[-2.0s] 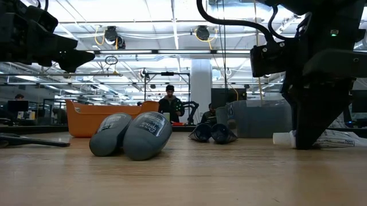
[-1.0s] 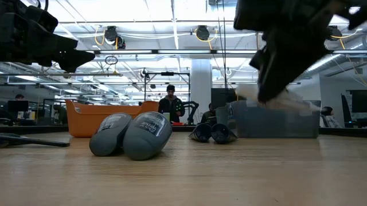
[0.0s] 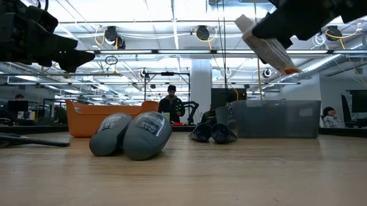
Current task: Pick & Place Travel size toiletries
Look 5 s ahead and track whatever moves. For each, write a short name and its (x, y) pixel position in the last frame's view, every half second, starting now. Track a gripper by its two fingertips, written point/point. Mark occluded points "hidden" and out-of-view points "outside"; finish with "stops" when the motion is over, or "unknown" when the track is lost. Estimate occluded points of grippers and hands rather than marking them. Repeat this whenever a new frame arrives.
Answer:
white toothpaste tube: (267, 46) (265, 48) (262, 49) (258, 54) (257, 67) (258, 85) hidden hidden hidden hidden hidden
robot's right gripper: (248, 29)/(244, 35) (271, 22)/(267, 26) (259, 29)/(258, 32) (249, 45)/(249, 48) (249, 57)/(250, 59) (248, 78)/(250, 79) (248, 94)/(249, 95) (246, 94)/(249, 95) (240, 89)/(244, 91) (231, 67)/(230, 72) (260, 36)/(252, 45)

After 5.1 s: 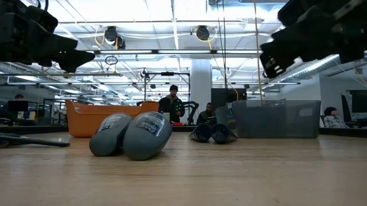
robot's left gripper: (95, 56)/(79, 45) (95, 56)/(79, 45) (95, 56)/(79, 45) (95, 56)/(79, 45) (95, 56)/(79, 45) (95, 56)/(79, 45) (95, 55)/(79, 42) (96, 59)/(84, 41) stops
robot's right gripper: (267, 32)/(257, 41) (305, 15)/(304, 16) (337, 0)/(337, 0) (333, 18)/(333, 18) (325, 20)/(325, 20) (298, 34)/(298, 34) (282, 51)/(282, 51) (276, 59)/(276, 59) (266, 65)/(266, 65) (227, 67)/(226, 68) (215, 121)/(208, 121)

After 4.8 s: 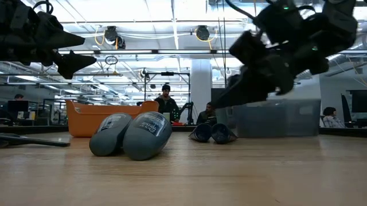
dark blue tube: (223, 133) (222, 133) (223, 133) (229, 134) (235, 135) (247, 136) (253, 135) (252, 135) (251, 134) (244, 128) (236, 96)
translucent gray bin: (275, 118) (287, 118) (296, 118) stops
robot's right gripper: (208, 104)/(204, 105) (215, 115)/(208, 116) (217, 85)/(210, 86) (220, 115)/(210, 110) (231, 141)/(217, 137) (270, 146)/(252, 144) (251, 132)/(234, 124) (248, 150)/(233, 145) (240, 146)/(233, 144) (230, 132)/(226, 131) (220, 100)/(216, 101)

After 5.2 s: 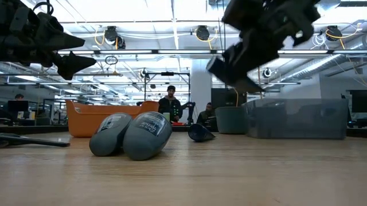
dark blue tube: (234, 77) (248, 58) (252, 57) (256, 65) (262, 79) (269, 95) (273, 108) (265, 108) (259, 114) (259, 123) (258, 126)
translucent gray bin: (296, 118) (296, 118) (296, 118) (296, 118) (296, 118) (295, 118) (293, 118) (286, 118) (282, 118) stops
robot's right gripper: (221, 72)/(217, 75) (235, 45)/(231, 48) (238, 52)/(235, 56) (241, 61)/(239, 63) (258, 85)/(258, 85) (261, 106)/(261, 106) (255, 101)/(255, 102) (242, 107)/(243, 107) (240, 108)/(240, 108) (246, 114)/(246, 115) (243, 102)/(245, 105)

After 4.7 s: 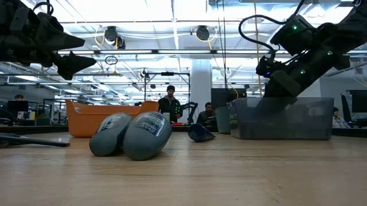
dark blue tube: (201, 133) (201, 133) (201, 133) (201, 133) (201, 133) (201, 133) (207, 134) (214, 134) (215, 123) (215, 91) (234, 87)
robot's left gripper: (97, 61)/(86, 44) (97, 61)/(86, 44) (97, 62)/(86, 42) (96, 70)/(90, 48) (105, 69)/(97, 45) (109, 70)/(101, 47) (109, 70)/(101, 48) (109, 72)/(101, 50) (108, 61)/(95, 41) (99, 76)/(86, 59) (99, 73)/(87, 57)
robot's right gripper: (245, 114)/(246, 115) (241, 81)/(243, 84) (240, 32)/(235, 42) (226, 63)/(223, 68) (223, 66)/(220, 70) (196, 97)/(190, 94) (198, 140)/(188, 135) (210, 145)/(203, 142) (207, 141)/(205, 140) (195, 67)/(192, 68) (220, 51)/(219, 53)

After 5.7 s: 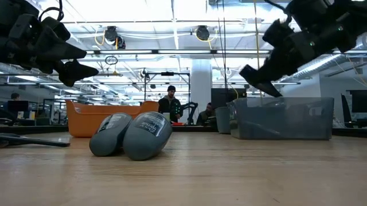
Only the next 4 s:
dark blue tube: (260, 81) (264, 89) (268, 93) (271, 96) (272, 97) (273, 98) (273, 98) (274, 99) (275, 101)
robot's right gripper: (246, 76)/(245, 78) (249, 83)/(249, 84) (253, 88)/(252, 89) (255, 91)/(254, 92) (257, 94)/(256, 95) (257, 95)/(257, 96) (257, 95)/(257, 96) (258, 96)/(258, 97) (261, 99)/(260, 100)

